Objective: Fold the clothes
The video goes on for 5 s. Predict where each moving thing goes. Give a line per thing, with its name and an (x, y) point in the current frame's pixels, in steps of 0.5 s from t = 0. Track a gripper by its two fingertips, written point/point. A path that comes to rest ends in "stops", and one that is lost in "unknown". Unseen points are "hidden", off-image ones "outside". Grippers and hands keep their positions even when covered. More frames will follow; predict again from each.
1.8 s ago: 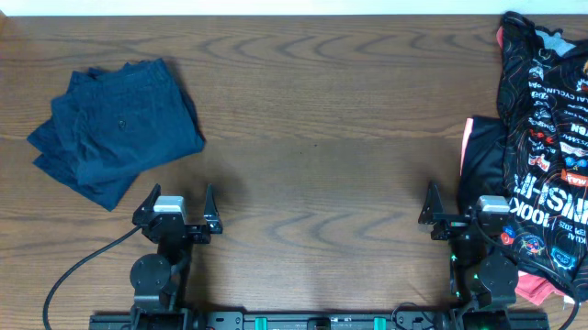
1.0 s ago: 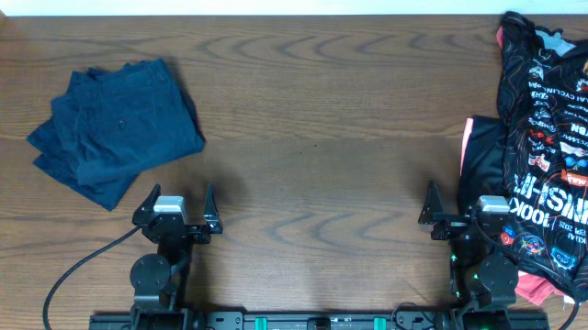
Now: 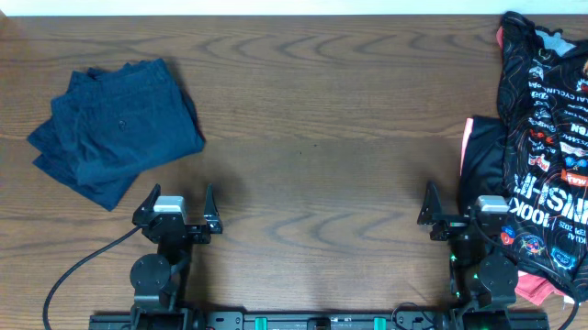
black printed cycling jersey: (537, 160) (537, 160) (537, 160) (537, 160) (535, 157) (530, 146) (470, 148) (390, 171) (391, 172) (381, 168) (322, 146)
robot's left gripper: (160, 187)/(209, 187) (166, 194)/(213, 194) (166, 185)/(213, 183) (175, 186)/(220, 183) (175, 186)/(220, 183) (176, 186)/(221, 183) (176, 182)/(221, 180) (182, 183)/(225, 173) (247, 214)/(284, 202) (286, 211)/(287, 210) (163, 94)/(189, 80)
robot's right gripper: (430, 183)/(479, 184) (427, 188)/(475, 191) (429, 172)/(478, 177) (484, 170)/(518, 182) (513, 190)/(513, 190) (527, 160)/(527, 160) (368, 139)/(369, 139) (360, 132)/(404, 128) (423, 154)/(469, 165) (436, 160)/(481, 174) (436, 164)/(481, 178)

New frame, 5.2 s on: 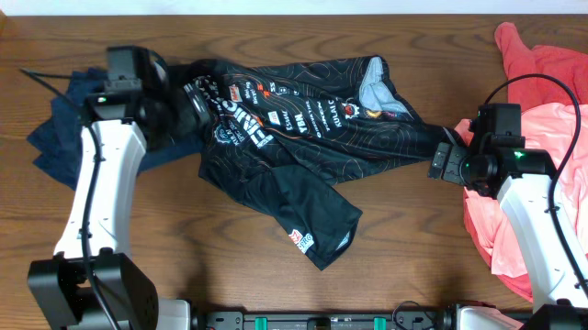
black printed cycling jersey: (299, 138) (295, 134) (292, 133) (289, 132) (287, 131) (287, 131) (303, 128) (323, 124) (336, 103) (333, 48) (325, 37)
robot's left gripper: (171, 137)/(210, 117) (238, 216)/(277, 201) (289, 212)/(296, 210) (243, 199)/(244, 199) (225, 208)/(226, 207) (223, 198)/(224, 198) (209, 132)/(210, 132) (132, 71)/(133, 71) (181, 8)/(182, 8) outside (185, 74)/(186, 74)
robot's right gripper: (436, 164)/(481, 178) (436, 166)/(481, 180) (436, 169)/(481, 183) (425, 175)/(461, 187) (416, 168)/(449, 185) (443, 160)/(445, 161) (504, 128)/(504, 128) outside (530, 31)/(530, 31) outside (556, 87)/(556, 87)

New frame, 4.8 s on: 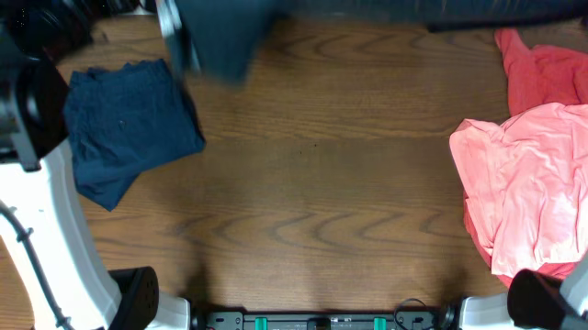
black printed cycling jersey: (322, 9) (331, 78) (338, 131) (340, 105) stops
light pink garment: (531, 186) (531, 186) (531, 186) (531, 186) (531, 186) (531, 186) (531, 186) (543, 186) (552, 191) (560, 196) (564, 200)
robot's left gripper: outside (206, 149)/(207, 149) (209, 209)/(210, 209) (207, 127)/(207, 127) (196, 114)/(222, 105) (200, 155)/(226, 144) (206, 170)/(231, 160) (206, 174)/(232, 164) (205, 176)/(233, 165) (204, 169)/(237, 158) (222, 172)/(241, 167)
robot's right gripper: outside (516, 156)/(516, 156) (501, 185)/(501, 185) (509, 127)/(509, 127) (480, 97)/(490, 102) (483, 135)/(504, 146) (477, 177)/(497, 188) (523, 182)/(531, 188) (561, 183)/(573, 201) (489, 151)/(508, 165) (488, 161)/(509, 174)

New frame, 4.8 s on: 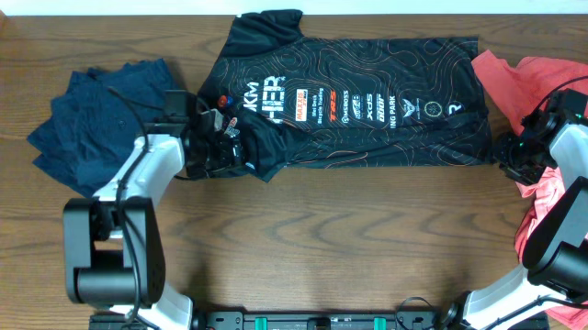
black printed cycling jersey: (338, 103) (333, 110) (329, 115) (329, 115) (332, 119) (345, 139) (356, 155) stops
robot's left gripper: (218, 167)/(247, 159) (228, 186)/(229, 186) (217, 205)/(218, 204) (217, 205)/(218, 204) (216, 207)/(217, 207) (213, 227)/(214, 227) (208, 205)/(239, 197) (239, 229)/(263, 225) (268, 185)/(269, 185) (258, 151)/(276, 148) (226, 165)/(242, 161)
robot's right gripper: (486, 160)/(507, 173) (491, 163)/(509, 174) (481, 159)/(501, 171) (478, 154)/(492, 163) (482, 167)/(482, 167) (515, 225)/(515, 225) (502, 192)/(516, 205) (499, 192)/(513, 203) (500, 191)/(512, 201) (499, 182)/(513, 193) (486, 169)/(499, 177)

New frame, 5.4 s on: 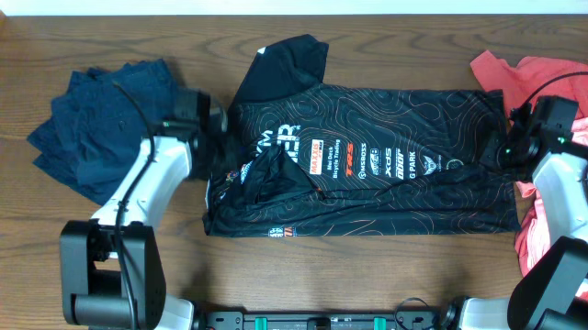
black printed cycling jersey: (356, 155) (356, 155) (356, 155) (356, 155) (356, 156) (356, 160) (356, 163) (356, 163) (356, 165) (356, 174) (356, 189)
light pink garment: (560, 204) (560, 204) (560, 204) (560, 204) (560, 204) (561, 210) (563, 221) stops
robot's left gripper: (224, 163)/(242, 160) (232, 69)/(263, 73) (241, 65)/(268, 69) (252, 70)/(270, 72) (276, 77)/(277, 77) (256, 85)/(257, 85) (257, 97)/(258, 97) (257, 97)/(258, 97) (256, 101)/(257, 101) (249, 119)/(249, 119) (241, 155)/(242, 155)
robot's right gripper: (478, 152)/(495, 159) (471, 140)/(507, 155) (468, 150)/(503, 165) (469, 151)/(503, 165) (473, 152)/(499, 163) (469, 138)/(494, 148) (468, 95)/(490, 105) (471, 89)/(493, 101) (482, 98)/(482, 98) (502, 116)/(502, 116) (514, 173)/(514, 173)

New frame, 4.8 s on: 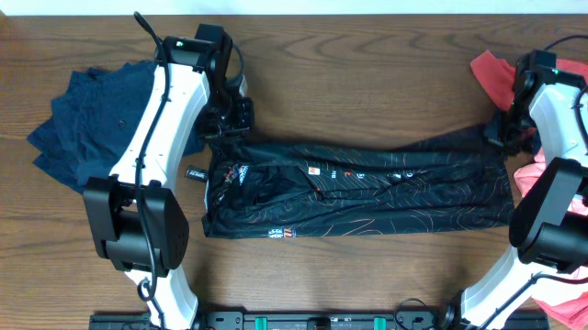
black printed cycling jersey: (356, 187) (354, 192) (353, 194) (352, 195) (352, 195) (351, 195) (348, 195) (348, 195) (348, 195) (348, 196) (340, 198)
light pink garment: (564, 224) (564, 224) (564, 224) (564, 222) (564, 215) (564, 211) stops
robot's left gripper: (242, 143)/(243, 143) (239, 168)/(240, 168) (229, 192)/(250, 190) (234, 183)/(259, 181) (245, 177)/(269, 176) (245, 176)/(269, 175) (262, 152)/(287, 152) (278, 155)/(280, 155) (292, 176)/(293, 176) (297, 187)/(326, 192) (237, 157)/(267, 153)
robot's right gripper: (505, 156)/(505, 156) (524, 187)/(524, 187) (515, 191)/(537, 198) (501, 181)/(534, 192) (481, 186)/(515, 199) (484, 186)/(497, 190) (481, 185)/(481, 185) (479, 185)/(479, 185) (479, 185)/(479, 185) (479, 185)/(479, 185) (463, 195)/(463, 195)

